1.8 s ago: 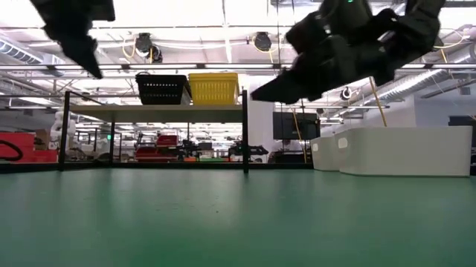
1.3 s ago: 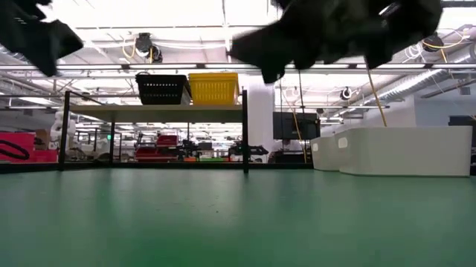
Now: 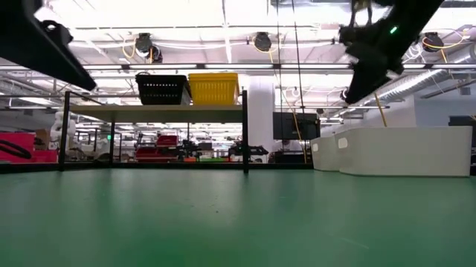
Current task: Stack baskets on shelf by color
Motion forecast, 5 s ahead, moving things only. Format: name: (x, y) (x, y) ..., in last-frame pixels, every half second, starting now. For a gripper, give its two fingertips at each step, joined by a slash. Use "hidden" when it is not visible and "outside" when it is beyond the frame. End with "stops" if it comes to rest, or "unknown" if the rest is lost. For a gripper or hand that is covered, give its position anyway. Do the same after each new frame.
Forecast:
white plastic basket: (350, 153) (352, 153) (353, 153) (354, 153) (334, 101) (283, 72) (186, 76) (177, 92) (157, 116) stops
left gripper: (91, 90)/(95, 85) (108, 99)/(113, 94) (126, 107)/(130, 103) (132, 112)/(137, 108) (131, 113)/(136, 108) (130, 113)/(135, 109) (129, 113)/(135, 108) (118, 108)/(123, 103) (110, 106)/(115, 102) (112, 106)/(117, 102) (119, 108)/(124, 103)
right gripper: (348, 103)/(347, 99) (335, 122)/(337, 119) (322, 141)/(328, 139) (314, 153)/(321, 151) (318, 96)/(323, 92) (305, 72)/(307, 65) (266, 96)/(262, 83) (279, 105)/(254, 85) outside outside (232, 82)/(249, 83)

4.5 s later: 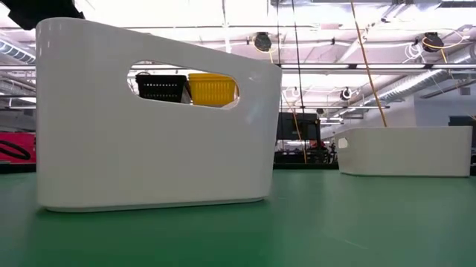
white plastic basket: (157, 116) (157, 116) (157, 116) (157, 116) (157, 116) (157, 116) hidden hidden (126, 1) (126, 17) (125, 32)
left gripper: (112, 106)/(117, 102) (119, 108)/(124, 103) (110, 106)/(115, 102) (113, 108)/(118, 103) (63, 96)/(68, 92) (63, 96)/(68, 92) (51, 89)/(58, 83) (39, 82)/(48, 75) (25, 83)/(31, 79) (39, 69)/(47, 65) (54, 54)/(63, 51)
right gripper: outside (232, 82)/(249, 83) (123, 82)/(134, 78) (119, 83)/(130, 79) (199, 28)/(192, 22) (222, 74)/(207, 65) outside outside outside outside outside

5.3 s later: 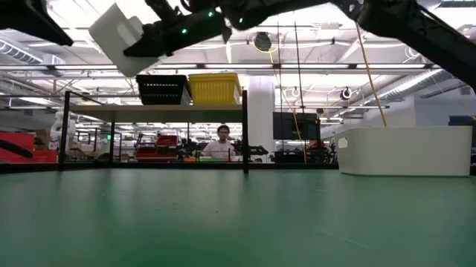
white plastic basket: (125, 41) (111, 41) (92, 48) (69, 69) (67, 100) (56, 81) (85, 18) (113, 15) (118, 37) (119, 66) (114, 88)
left gripper: (62, 45)/(72, 42) outside outside (54, 34)/(81, 40) (35, 83)/(53, 79) (25, 113)/(36, 102) outside outside outside (100, 65)/(103, 60) (94, 89)/(98, 83)
right gripper: (124, 53)/(129, 49) (115, 57)/(119, 53) (102, 68)/(106, 63) (86, 88)/(90, 81) (85, 104)/(90, 96) (145, 80)/(134, 63) (275, 57)/(259, 31) (313, 61)/(308, 40) (300, 56)/(299, 45) (294, 56)/(296, 50) (299, 62)/(301, 57)

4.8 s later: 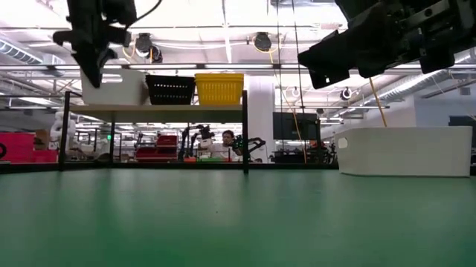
left gripper: (97, 88)/(100, 82) (91, 90)/(95, 85) (74, 79)/(81, 74) (57, 67)/(67, 63) (61, 73)/(75, 67) (65, 80)/(84, 72) outside outside outside outside outside
right gripper: (298, 60)/(300, 55) (301, 65)/(302, 59) (296, 72)/(297, 67) (292, 79)/(293, 74) (297, 63)/(298, 58) (302, 47)/(303, 42) (301, 40)/(303, 35) (301, 33)/(302, 27) (315, 37)/(316, 31) (331, 37)/(333, 30) (332, 31)/(334, 24)

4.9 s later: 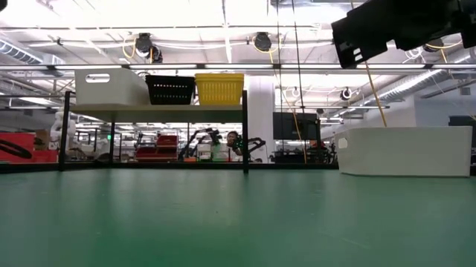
left gripper: outside outside (123, 89)/(130, 88) (112, 78)/(125, 76) (83, 95)/(112, 89) (77, 99)/(106, 92) (56, 100)/(97, 95) (41, 104)/(83, 100) (38, 110)/(65, 106) (35, 116)/(48, 112) (38, 125)/(45, 121)
right gripper: (332, 31)/(334, 24) (332, 30)/(334, 23) (332, 28)/(334, 22) (333, 35)/(335, 28) (333, 34)/(335, 27) (333, 35)/(335, 28) (333, 34)/(335, 28) (333, 35)/(335, 28) (333, 36)/(335, 29) (333, 37)/(335, 30) (336, 42)/(337, 36)

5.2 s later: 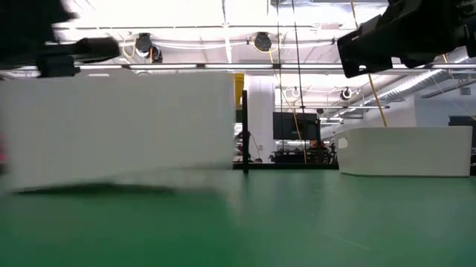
white plastic basket: (116, 129) (60, 134) (76, 122) (101, 78) (126, 35) (144, 3) (135, 20) (126, 36) (120, 46) (116, 50) (111, 54)
left gripper: (41, 130)/(48, 125) (34, 130)/(47, 119) (29, 114)/(41, 102) outside outside outside outside (111, 41)/(113, 36) (106, 43)/(108, 38) (98, 47)/(101, 42) (89, 50)/(93, 45)
right gripper: (338, 46)/(339, 39) (335, 33)/(336, 26) (335, 33)/(337, 27) (335, 33)/(337, 26) (335, 32)/(336, 25) (336, 34)/(338, 27) (343, 49)/(344, 42) (349, 64)/(351, 57) (353, 65)/(355, 58) (354, 57)/(356, 50) (355, 50)/(357, 42)

